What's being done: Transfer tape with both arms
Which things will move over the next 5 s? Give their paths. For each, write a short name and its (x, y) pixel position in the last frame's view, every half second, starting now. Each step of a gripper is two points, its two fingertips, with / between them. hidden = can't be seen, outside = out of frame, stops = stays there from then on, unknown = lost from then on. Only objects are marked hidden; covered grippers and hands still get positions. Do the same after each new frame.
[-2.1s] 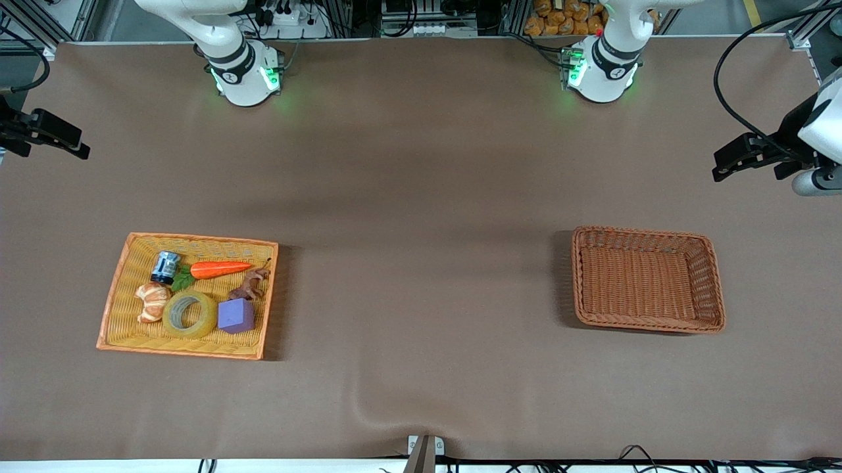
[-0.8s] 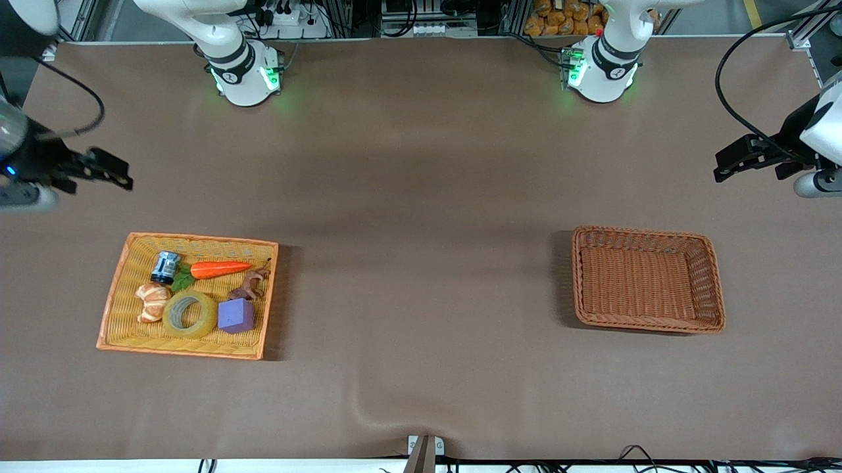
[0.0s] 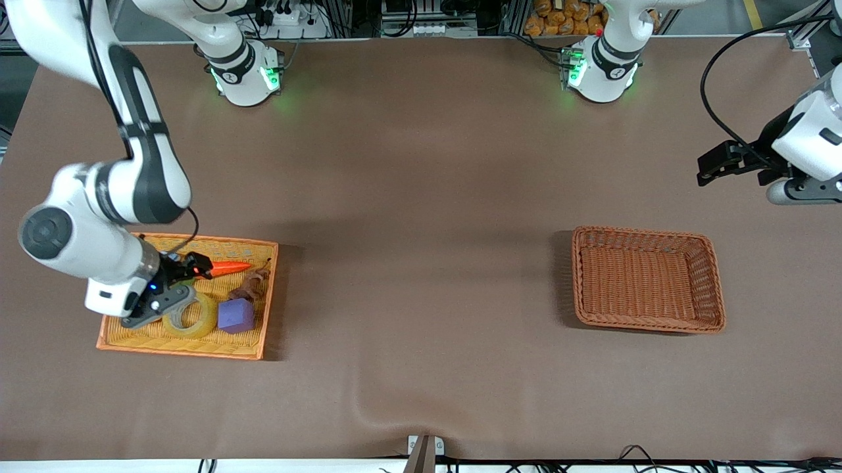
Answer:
yellow tape roll: (189, 314) (189, 314) (189, 314) hidden hidden hidden (414, 247) (421, 251) stops
robot's left gripper: (702, 181)/(758, 180) (708, 182)/(764, 180) (714, 181)/(771, 182) (720, 182)/(778, 182) (716, 182)/(773, 183) (715, 182)/(772, 183) (715, 182)/(772, 183) (717, 182)/(775, 183) (691, 210)/(745, 208) (563, 248)/(608, 238) (471, 261)/(509, 247)
robot's right gripper: (168, 296)/(206, 276) (182, 315)/(214, 292) (193, 309)/(214, 293) (197, 307)/(204, 301) (185, 278)/(193, 273) (335, 247)/(344, 244) (434, 240)/(442, 238) (435, 248)/(445, 246) (369, 260)/(405, 256) (184, 236)/(230, 230) (50, 176)/(103, 171)

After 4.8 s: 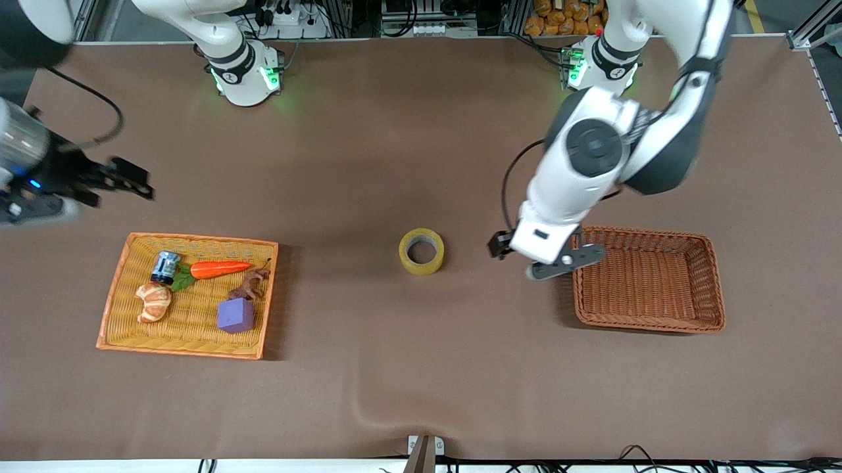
yellow tape roll: (421, 251) (421, 251) (421, 251) (417, 247) (443, 264) (549, 284) (654, 286) (635, 279) stops
robot's left gripper: (505, 255)/(546, 242) (442, 258)/(477, 245) (419, 245)/(452, 236) (423, 246)/(440, 242) (437, 261)/(445, 259) (570, 282)/(579, 279) (667, 286)/(676, 285) (652, 282)/(669, 280) (691, 299)/(736, 296) (732, 239)/(788, 237) (739, 202)/(797, 200)
robot's right gripper: (103, 203)/(153, 196) (14, 160)/(68, 161) (10, 163)/(66, 164) (5, 166)/(61, 167) (9, 168)/(64, 168) (13, 169)/(68, 169) stops

